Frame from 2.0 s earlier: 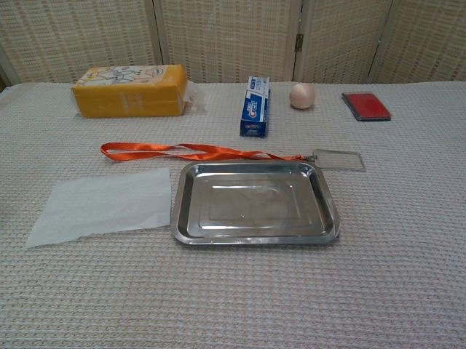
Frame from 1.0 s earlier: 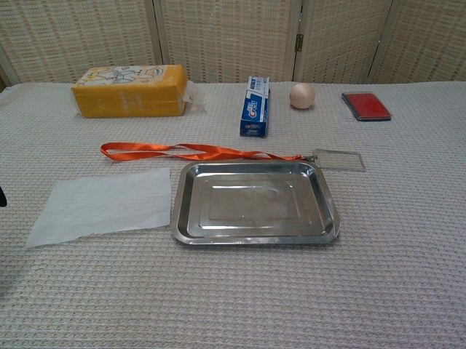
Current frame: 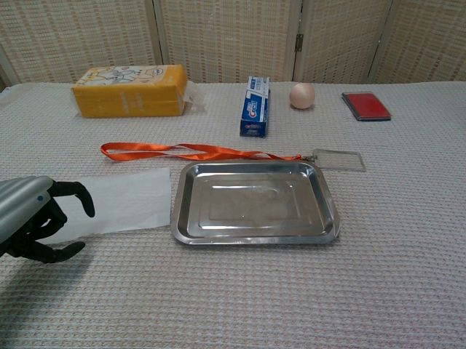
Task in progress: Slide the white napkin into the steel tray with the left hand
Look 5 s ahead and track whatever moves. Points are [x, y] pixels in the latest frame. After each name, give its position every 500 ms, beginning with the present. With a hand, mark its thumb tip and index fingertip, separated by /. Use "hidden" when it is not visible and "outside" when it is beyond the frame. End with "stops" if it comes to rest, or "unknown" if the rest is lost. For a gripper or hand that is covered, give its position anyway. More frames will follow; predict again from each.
white napkin: [106, 204] [106, 204] [106, 204] [106, 202] [106, 199] [107, 188] [125, 163] [161, 157] [187, 191] [190, 192] [191, 192]
left robot hand: [84, 244]/[92, 215] [97, 245]/[105, 214] [103, 244]/[111, 214] [100, 231]/[109, 217] [98, 225]/[102, 218] [95, 202]/[99, 198] [106, 167]/[109, 162] [135, 154]/[140, 150] [166, 172]/[170, 171] [160, 198]/[175, 185] [139, 218]/[173, 185]

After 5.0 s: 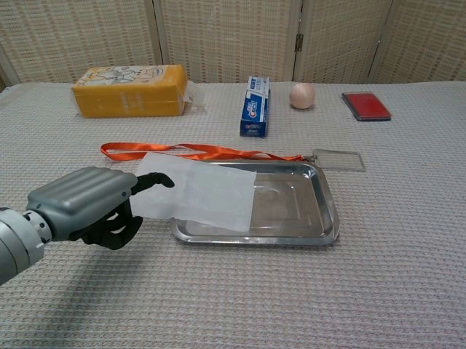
white napkin: [191, 192] [191, 192] [190, 196] [199, 198] [217, 202] [233, 202] [247, 202] [258, 203] [265, 204] stops
steel tray: [255, 203] [255, 203] [255, 203] [255, 202] [255, 202] [256, 202] [257, 203] [260, 203] [264, 203] stops
left robot hand: [139, 218]/[173, 185] [149, 220]/[181, 201] [155, 233]/[185, 222] [166, 245]/[197, 232] [181, 251]/[214, 233] [197, 251]/[232, 232] [210, 256]/[245, 234] [221, 258]/[256, 236] [228, 252]/[263, 225] [206, 227]/[243, 188] [116, 201]/[151, 139]

